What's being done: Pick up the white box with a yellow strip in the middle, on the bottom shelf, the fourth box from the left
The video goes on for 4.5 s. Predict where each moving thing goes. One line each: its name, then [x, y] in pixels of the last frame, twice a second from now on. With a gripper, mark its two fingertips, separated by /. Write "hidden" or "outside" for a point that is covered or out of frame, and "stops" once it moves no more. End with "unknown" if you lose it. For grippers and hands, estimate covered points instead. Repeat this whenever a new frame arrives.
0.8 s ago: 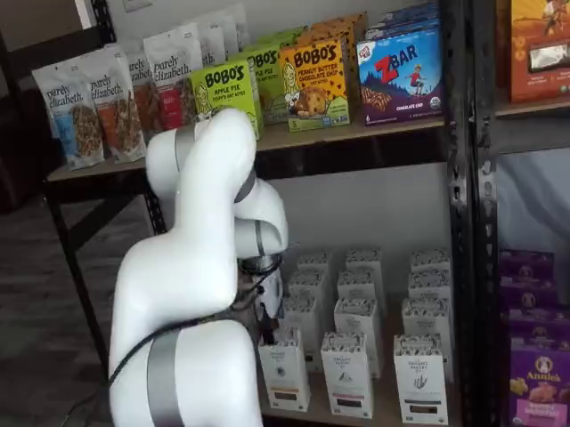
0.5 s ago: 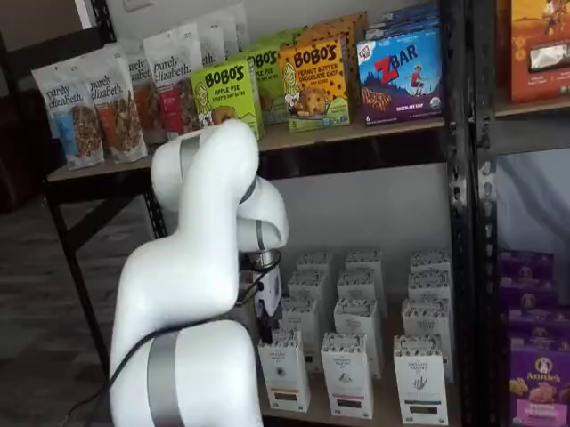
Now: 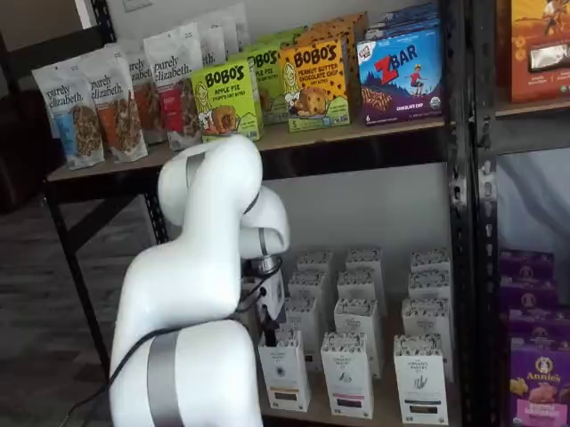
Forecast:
white box with yellow strip: [285, 371] [285, 371] [285, 371] [285, 371] [285, 371] [285, 371] [282, 376] [278, 383] [273, 384] [269, 380]
gripper: [271, 337]/[280, 315] [276, 342]/[284, 320] [277, 348]/[285, 325] [278, 351]/[286, 330] [281, 351]/[287, 333] [282, 350]/[287, 336] [280, 352]/[285, 338] [273, 360]/[278, 346] [267, 359]/[273, 344] [262, 355]/[268, 339]

